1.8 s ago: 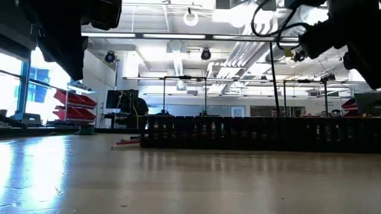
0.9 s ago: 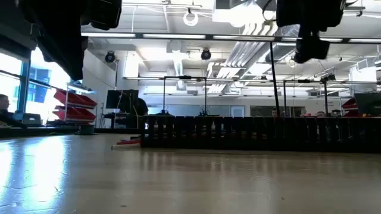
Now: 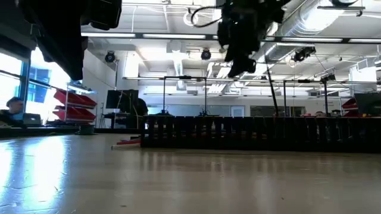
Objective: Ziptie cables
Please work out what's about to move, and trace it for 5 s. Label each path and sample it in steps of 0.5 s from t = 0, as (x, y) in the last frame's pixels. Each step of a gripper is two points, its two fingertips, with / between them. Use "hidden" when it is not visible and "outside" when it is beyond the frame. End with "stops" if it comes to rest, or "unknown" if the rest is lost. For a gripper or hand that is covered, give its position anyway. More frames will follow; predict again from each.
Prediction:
black slotted cable duct: (268, 134) (268, 134) (268, 134) (221, 123) (163, 131) (151, 133) stops
black zip tie: (271, 86) (271, 86) (273, 88) hidden (175, 84) stops
bundle of coloured cables: (259, 141) (259, 141) (259, 141) (210, 130) (152, 137) (140, 139) stops
left gripper: (80, 80)/(76, 79) (105, 80)/(101, 80) (80, 21)/(76, 19) outside outside (95, 32)/(58, 26) (138, 95)/(123, 97) (147, 118)/(137, 121) (146, 126)/(135, 127) (146, 130)/(140, 130) (157, 109)/(153, 109)
right gripper: (230, 77)/(250, 73) (238, 87)/(242, 87) (240, 121)/(245, 121) (182, 119)/(190, 119) (131, 72)/(125, 56) (202, 54)/(191, 30) (245, 46)/(241, 31) (252, 45)/(249, 33) (253, 46)/(250, 34) (253, 46)/(250, 35) (250, 55)/(248, 45)

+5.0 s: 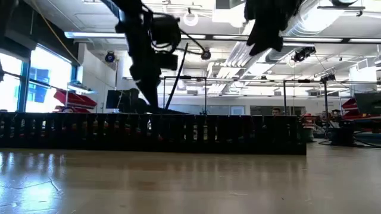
long black duct cover: (199, 121) (201, 102) (210, 90) (222, 90) (217, 81) (208, 70) (204, 65) (201, 77) (188, 80) (195, 40) (198, 39)
black zip tie: (174, 86) (174, 86) (174, 86) (174, 86) (174, 86) (174, 86) (174, 86) (174, 86) (174, 86) (177, 73) (177, 72)
left gripper: (157, 109)/(153, 109) (164, 86)/(159, 83) (173, 68)/(169, 65) (176, 40)/(172, 40) (173, 47)/(168, 42) (169, 64)/(163, 51) (159, 71)/(154, 56) (152, 75)/(149, 64) (139, 75)/(142, 62) (137, 38)/(138, 29) (139, 37)/(140, 27)
right gripper: (250, 55)/(248, 45) (246, 102)/(252, 108) (245, 108)/(250, 119) (246, 104)/(246, 117) (242, 95)/(239, 107) (237, 86)/(233, 97) (235, 83)/(230, 93) (229, 80)/(232, 93) (231, 67)/(230, 71) (235, 81)/(252, 70) (255, 84)/(269, 79)

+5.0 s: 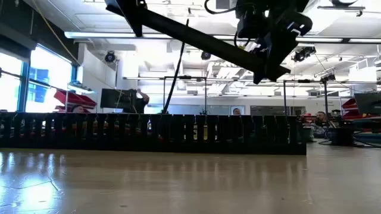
black slotted cable duct: (151, 133) (151, 133) (153, 133) (154, 133) (156, 133) (156, 133) (156, 133) (153, 133) (157, 133) (165, 133) (170, 133)
long black duct cover: (198, 39) (211, 39) (191, 56) (172, 73) (152, 90) (150, 84) (154, 87) (153, 89) (155, 85) (158, 81) (161, 79)
black zip tie: (177, 72) (177, 61) (177, 63) (178, 65) (178, 67) (178, 62) (179, 61) (177, 61) (180, 62) (183, 64) (186, 65)
bundle of coloured cables: (140, 139) (140, 139) (141, 139) (142, 139) (143, 139) (143, 139) (143, 139) (141, 139) (146, 139) (152, 139) (157, 139)
left gripper: (139, 37)/(140, 27) (122, 24)/(121, 18) (106, 42)/(104, 38) (90, 61)/(87, 57) (74, 79)/(70, 77) (71, 78)/(66, 77) (69, 84)/(64, 83) (48, 82)/(44, 81) (51, 74)/(46, 73) (60, 65)/(56, 64) (70, 59)/(65, 58)
right gripper: (255, 84)/(269, 79) (287, 68)/(292, 63) (274, 75)/(279, 74) (261, 82)/(265, 85) (248, 89)/(251, 96) (250, 85)/(253, 91) (257, 89)/(261, 95) (259, 91)/(263, 97) (257, 88)/(262, 93) (256, 84)/(260, 89) (255, 80)/(259, 85)

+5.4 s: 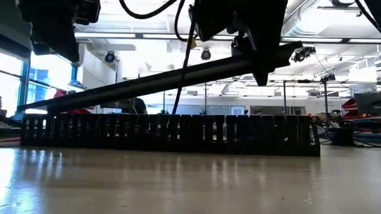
long black duct cover: (162, 81) (164, 89) (162, 82) (162, 82) (161, 84) (159, 85) (160, 87) (164, 87) (169, 88) (167, 80) (165, 69)
black zip tie: (185, 65) (185, 62) (185, 62) (185, 62) (186, 63) (187, 64) (188, 65) (190, 67) (192, 69) (201, 69) (200, 68)
left gripper: (77, 63)/(73, 62) (77, 77)/(73, 76) (63, 80)/(58, 79) (56, 105)/(51, 103) (57, 114)/(52, 112) (59, 109)/(54, 108) (62, 106)/(57, 106) (69, 107)/(64, 107) (76, 108)/(71, 107) (82, 95)/(77, 94) (85, 77)/(80, 76)
right gripper: (258, 81)/(263, 86) (267, 90)/(272, 95) (262, 84)/(266, 89) (261, 84)/(265, 90) (261, 84)/(265, 90) (261, 84)/(265, 90) (262, 84)/(266, 90) (265, 84)/(269, 89) (267, 84)/(272, 89) (261, 79)/(265, 84) (255, 75)/(259, 78)

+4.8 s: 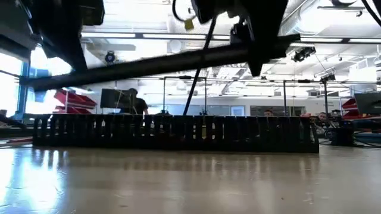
black slotted cable duct: (176, 133) (176, 133) (176, 133) (176, 133) (176, 133) (177, 133) (180, 133) (184, 133) (188, 133) (194, 134) (196, 134)
long black duct cover: (162, 64) (168, 77) (168, 79) (170, 87) (171, 89) (170, 90) (172, 91) (177, 93) (183, 104) (189, 109) (190, 110)
black zip tie: (200, 68) (201, 68) (200, 68) (202, 70) (200, 68) (201, 68) (204, 70) (208, 71) (218, 70) (246, 100) (221, 91)
bundle of coloured cables: (163, 139) (163, 139) (163, 139) (163, 139) (163, 139) (164, 139) (166, 139) (170, 139) (174, 139) (180, 140) (181, 140)
left gripper: (86, 73)/(81, 72) (83, 83)/(78, 81) (71, 84)/(67, 83) (68, 96)/(63, 95) (60, 95)/(55, 94) (70, 104)/(66, 104) (79, 108)/(74, 108) (85, 110)/(80, 110) (89, 112)/(83, 111) stops
right gripper: (252, 72)/(256, 77) (258, 78)/(263, 81) (260, 78)/(264, 80) (266, 88)/(277, 83) (267, 90)/(280, 84) (267, 91)/(279, 85) (271, 91)/(283, 85) (274, 91)/(287, 84) (282, 107)/(295, 104) (290, 100)/(307, 88) (267, 81)/(278, 69)

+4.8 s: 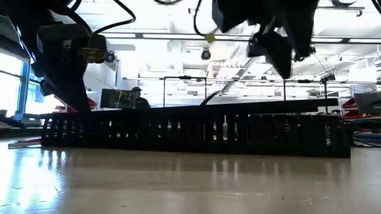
black slotted cable duct: (196, 134) (196, 134) (201, 134) (199, 134) (197, 133) (198, 133) (201, 133) (207, 133) (209, 133) (222, 133) (235, 133)
long black duct cover: (190, 110) (190, 110) (195, 116) (194, 116) (193, 116) (194, 117) (198, 117) (204, 117) (207, 117) (218, 117) (230, 117)
black zip tie: (215, 94) (229, 86) (316, 168) (330, 164) (345, 160) (356, 157) (359, 157) (364, 157) (366, 156) hidden hidden
bundle of coloured cables: (181, 140) (181, 140) (186, 140) (184, 140) (183, 140) (184, 140) (187, 140) (193, 140) (196, 140) (210, 140) (223, 140)
left gripper: (90, 112)/(84, 112) (90, 112)/(84, 112) (90, 114)/(85, 113) (74, 104)/(68, 103) (57, 94)/(52, 93) (50, 98)/(45, 96) (59, 122)/(54, 121) (65, 125)/(60, 124) (66, 125)/(61, 124) (76, 120)/(71, 119) (86, 116)/(80, 115)
right gripper: (286, 79)/(301, 59) (239, 84)/(243, 84) (250, 114)/(255, 114) (274, 95)/(279, 95) (297, 77)/(302, 77) (320, 83)/(325, 83) (343, 126)/(348, 125) (368, 132)/(373, 132) (369, 136)/(374, 136) (373, 122)/(377, 123) (378, 108)/(380, 109)

